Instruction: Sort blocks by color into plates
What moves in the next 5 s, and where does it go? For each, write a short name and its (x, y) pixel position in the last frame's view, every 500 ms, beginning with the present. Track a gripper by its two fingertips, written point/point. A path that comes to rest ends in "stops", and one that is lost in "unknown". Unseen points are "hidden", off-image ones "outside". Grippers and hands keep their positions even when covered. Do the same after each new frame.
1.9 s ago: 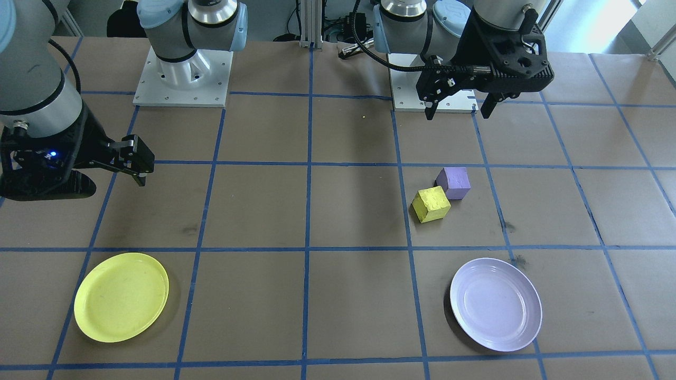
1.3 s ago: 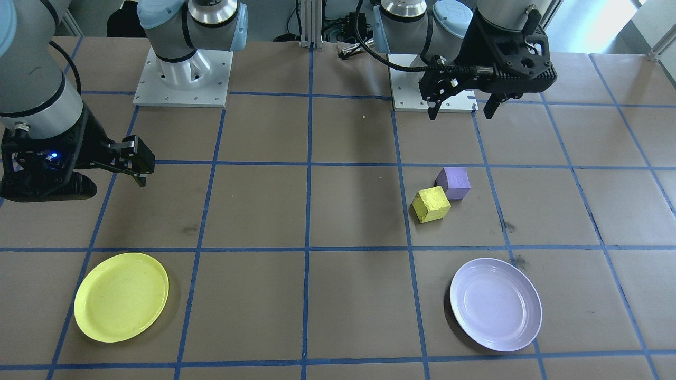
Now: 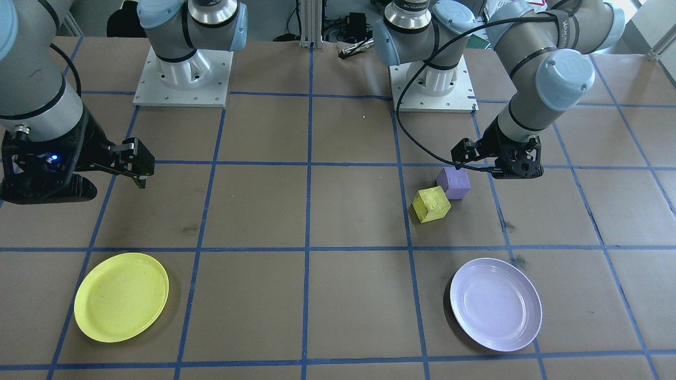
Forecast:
purple block: (454, 183) (454, 183) (454, 183) (459, 183) (466, 184) (490, 195) (519, 229) (516, 271) (512, 288) (508, 294) (508, 294)
robot's left gripper: (492, 171)/(455, 172) (482, 178)/(448, 180) (475, 178)/(444, 179) (461, 178)/(454, 178) (460, 177)/(460, 177) (492, 177)/(492, 177) (540, 230)/(540, 230) (527, 271)/(517, 271) (538, 281)/(502, 284) (540, 286)/(500, 290) (528, 243)/(485, 250)

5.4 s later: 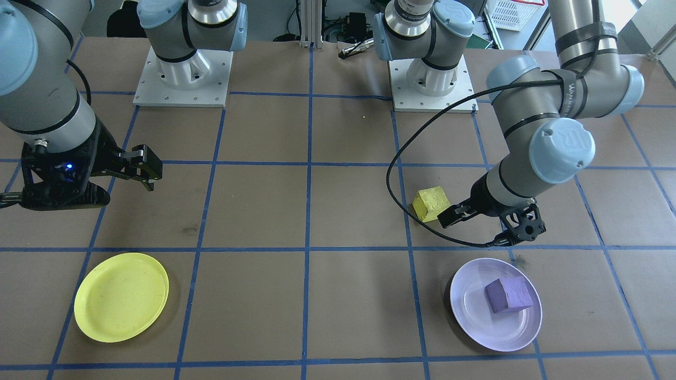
yellow block: (431, 204) (431, 204) (431, 204) (431, 204) (396, 203) (355, 201) (328, 201) (310, 201) (291, 201) stops
robot's left gripper: (482, 211)/(447, 225) (461, 201)/(431, 217) (450, 200)/(422, 212) (435, 203)/(431, 204) (430, 205)/(426, 206) (370, 201)/(365, 202) (304, 191)/(295, 192) (302, 190)/(265, 194) (303, 198)/(266, 202) (317, 199)/(276, 199) (414, 201)/(369, 202)
robot's right gripper: (150, 186)/(92, 190) (150, 187)/(92, 190) (151, 186)/(93, 190) (151, 186)/(94, 190) (151, 187)/(94, 191) (151, 188)/(93, 191) (150, 186)/(92, 189) (154, 187)/(96, 190) (153, 192)/(95, 196) (153, 200)/(95, 206) (162, 202)/(105, 211)

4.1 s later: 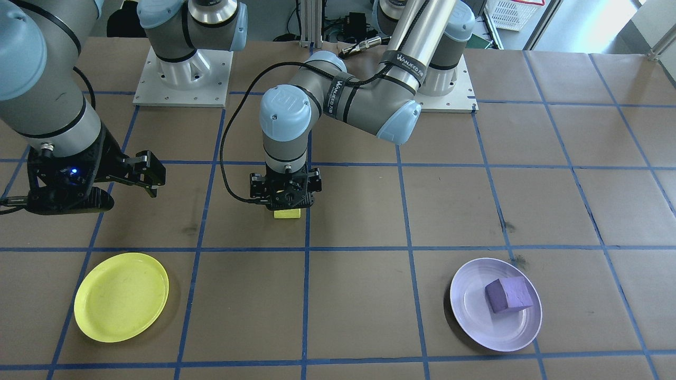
yellow block: (286, 201) (286, 201) (286, 201) (286, 201) (286, 201) (286, 201) (286, 201) (286, 201) (287, 205) (288, 209) (226, 237)
robot's left gripper: (304, 198)/(266, 201) (332, 202)/(291, 201) (448, 196)/(403, 200) (536, 149)/(480, 160) (539, 137)/(481, 146) (531, 125)/(472, 131) (532, 115)/(473, 121) (531, 110)/(472, 116) stops
robot's right gripper: (153, 193)/(96, 197) (155, 202)/(96, 210) (173, 203)/(117, 212) (257, 190)/(208, 194) (295, 186)/(252, 188) (295, 184)/(256, 186) (304, 186)/(266, 188) (294, 202)/(289, 203) (293, 207)/(293, 207) (286, 214)/(286, 214) (211, 244)/(211, 244)

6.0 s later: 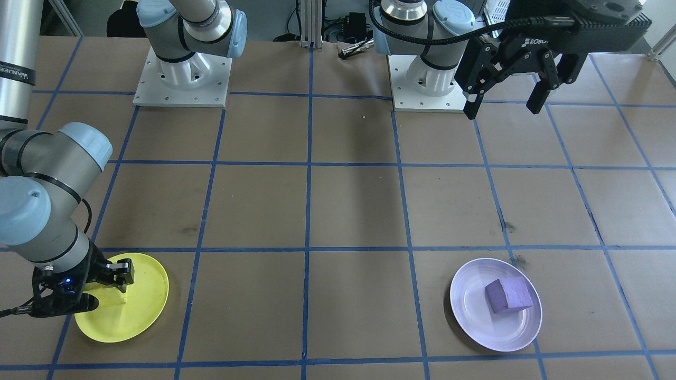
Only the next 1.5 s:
yellow block: (106, 291) (106, 298) (107, 305) (107, 305)
robot's right gripper: (123, 289)/(99, 293) (125, 302)/(75, 308) (110, 282)/(55, 288) (105, 201)/(45, 203)

